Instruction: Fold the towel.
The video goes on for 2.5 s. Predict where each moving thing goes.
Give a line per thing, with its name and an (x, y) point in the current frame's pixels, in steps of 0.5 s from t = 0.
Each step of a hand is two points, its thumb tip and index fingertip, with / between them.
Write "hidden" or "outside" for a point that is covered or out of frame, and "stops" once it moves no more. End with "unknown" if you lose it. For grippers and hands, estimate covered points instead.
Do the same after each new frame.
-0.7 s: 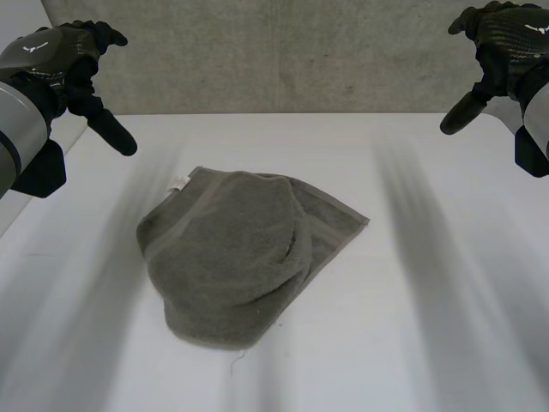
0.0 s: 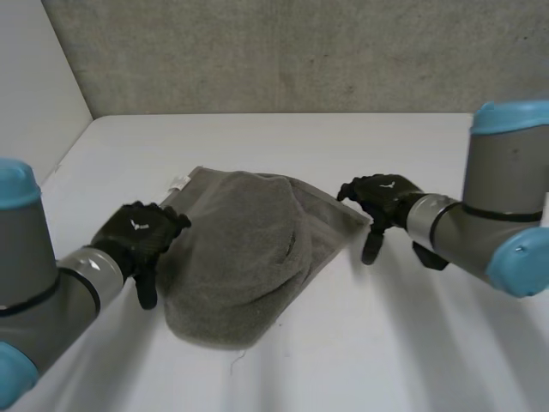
gray towel: (239, 248) (259, 219) (311, 213) (339, 273) (328, 276) (317, 280)
left robot hand: (148, 305)/(189, 224) (157, 271)/(183, 224) (181, 211)/(188, 201) (211, 240)/(219, 221) (221, 249)/(229, 213) (231, 258)/(240, 205)
right robot hand: (367, 260)/(339, 198) (327, 198)/(308, 156) (359, 127)/(346, 113) (377, 193)/(359, 180) (390, 246)/(370, 226) (403, 299)/(381, 271)

